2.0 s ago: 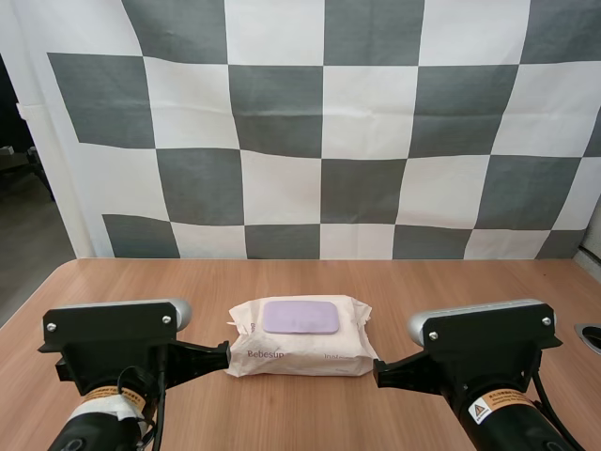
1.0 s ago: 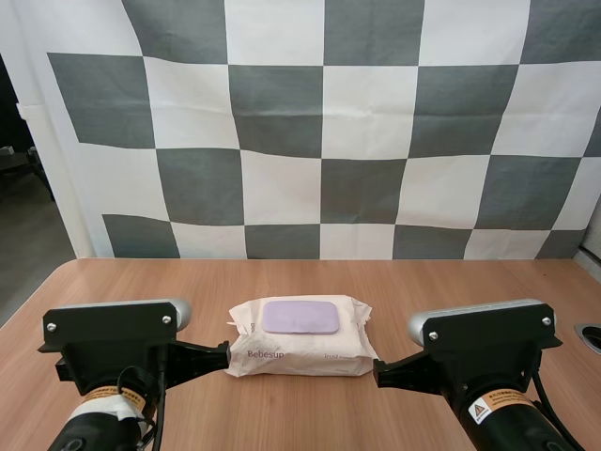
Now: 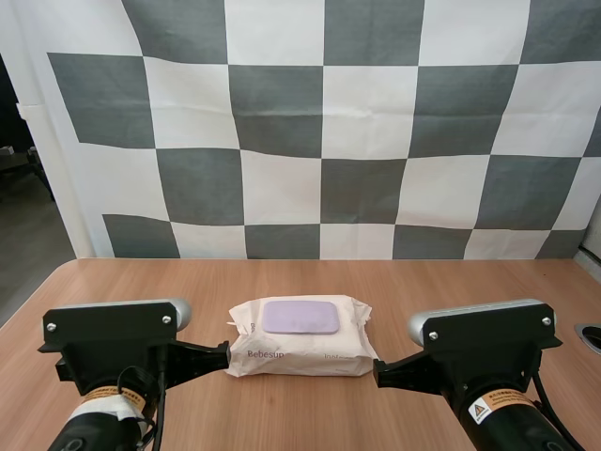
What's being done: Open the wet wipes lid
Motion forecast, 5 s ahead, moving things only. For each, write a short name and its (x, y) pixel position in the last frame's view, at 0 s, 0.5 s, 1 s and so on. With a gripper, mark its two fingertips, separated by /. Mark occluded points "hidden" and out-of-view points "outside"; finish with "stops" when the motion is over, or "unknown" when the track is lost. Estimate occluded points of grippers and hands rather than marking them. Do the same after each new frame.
robot's left gripper: (172, 319)/(172, 319) (172, 319)/(172, 319) (172, 319)/(172, 319) (157, 285)/(157, 285) (113, 244)/(113, 244) (20, 213)/(20, 213) (49, 200)/(49, 200) (17, 230)/(17, 230) outside (105, 444)/(105, 444) (184, 361)/(184, 361)
robot's right gripper: (429, 323)/(429, 323) (429, 323)/(429, 323) (429, 322)/(429, 322) (440, 289)/(440, 289) (471, 217)/(471, 217) (467, 220)/(467, 220) (456, 220)/(456, 220) (450, 217)/(450, 217) (445, 221)/(445, 221) (441, 244)/(441, 244) (441, 246)/(441, 246)

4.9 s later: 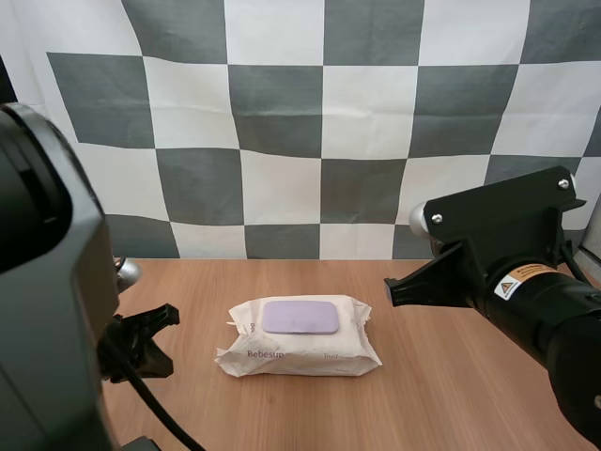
robot's left gripper: (167, 374)/(167, 374) (227, 292)/(227, 292) (212, 301)/(238, 318) (212, 327)/(223, 363) (248, 338)/(255, 377) (243, 322)/(259, 357) (246, 332)/(263, 364) (251, 335)/(264, 358) (262, 357)/(263, 359) (262, 355)/(264, 357) (264, 351)/(265, 352)
robot's right gripper: (441, 245)/(441, 245) (441, 246)/(441, 246) (440, 246)/(440, 246) (440, 246)/(440, 246) (439, 254)/(439, 254) (439, 254)/(439, 254) (439, 254)/(439, 254) (439, 254)/(439, 254) (422, 269)/(422, 269) (348, 332)/(348, 332) (347, 331)/(347, 331)

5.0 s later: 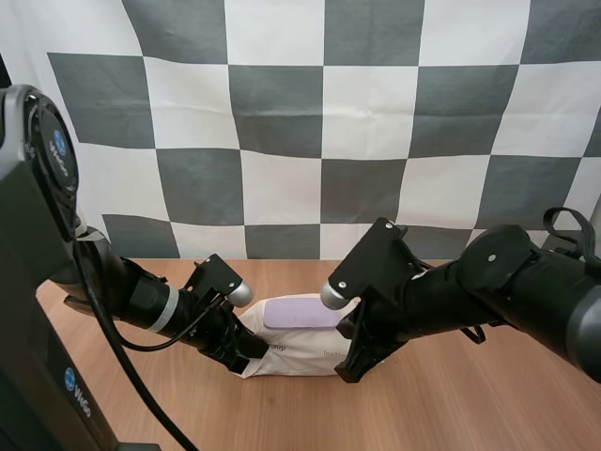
purple wipes lid: (302, 313) (302, 313) hidden hidden hidden hidden hidden hidden hidden (286, 291) (284, 287)
robot's right gripper: (347, 331)/(347, 331) (314, 335)/(314, 335) (296, 327)/(299, 303) (300, 328)/(303, 304) (300, 340)/(302, 317) (300, 339)/(302, 316) (307, 338)/(308, 318) (306, 329)/(307, 319) (301, 304)/(301, 298) (298, 290)/(298, 289) (293, 281)/(293, 281)

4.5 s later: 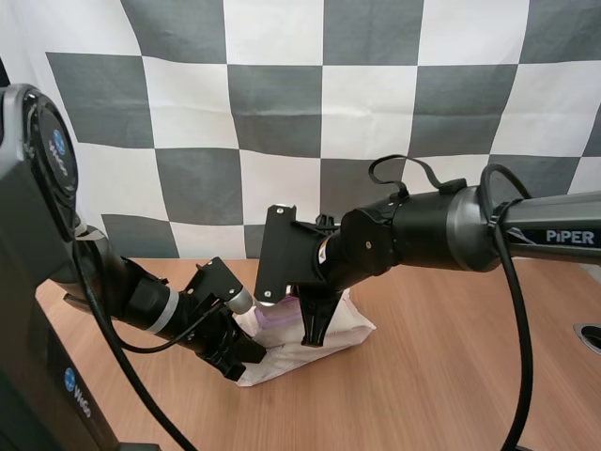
purple wipes lid: (286, 291) (284, 287) (282, 283) (282, 280) (288, 283) (294, 286) (299, 288) (303, 286) stops
robot's left gripper: (260, 360)/(260, 361) (260, 360)/(260, 361) (260, 360)/(261, 361) (260, 361)/(260, 361) (260, 361)/(260, 361) (260, 360)/(260, 361) (256, 362)/(261, 373) (254, 333)/(270, 365) (219, 235)/(249, 271) (236, 219)/(253, 237) (256, 199)/(256, 199)
robot's right gripper: (298, 290)/(298, 289) (293, 281)/(293, 281) (292, 281)/(292, 281) (282, 273)/(282, 272) (297, 276)/(297, 276) (299, 266)/(299, 266) (317, 231)/(317, 231) (388, 224)/(388, 224) (434, 154)/(434, 154) (498, 130)/(498, 130) (500, 137)/(500, 137)

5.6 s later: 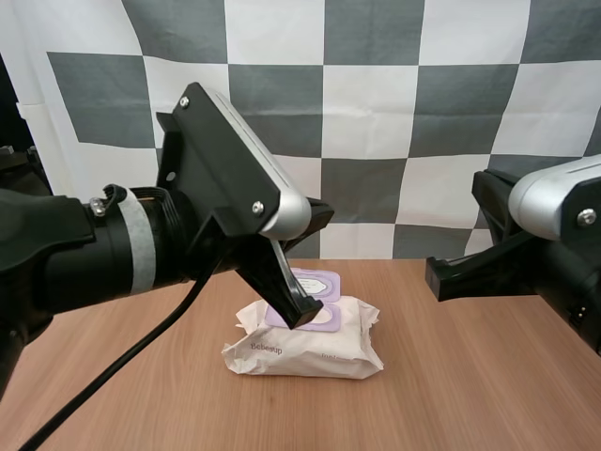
robot's left gripper: (327, 215)/(327, 215) (291, 146)/(291, 146) (196, 175)/(196, 175) (222, 198)/(223, 198) (177, 219)/(177, 219) (184, 235)/(184, 235) (197, 282)/(197, 282) (195, 318)/(195, 318) (181, 322)/(181, 322) stops
robot's right gripper: (484, 180)/(484, 180) (492, 177)/(492, 177) (495, 177)/(495, 177) (487, 203)/(487, 203) (463, 223)/(463, 223) (451, 245)/(451, 245) (425, 296)/(425, 296) (426, 323)/(426, 323) stops

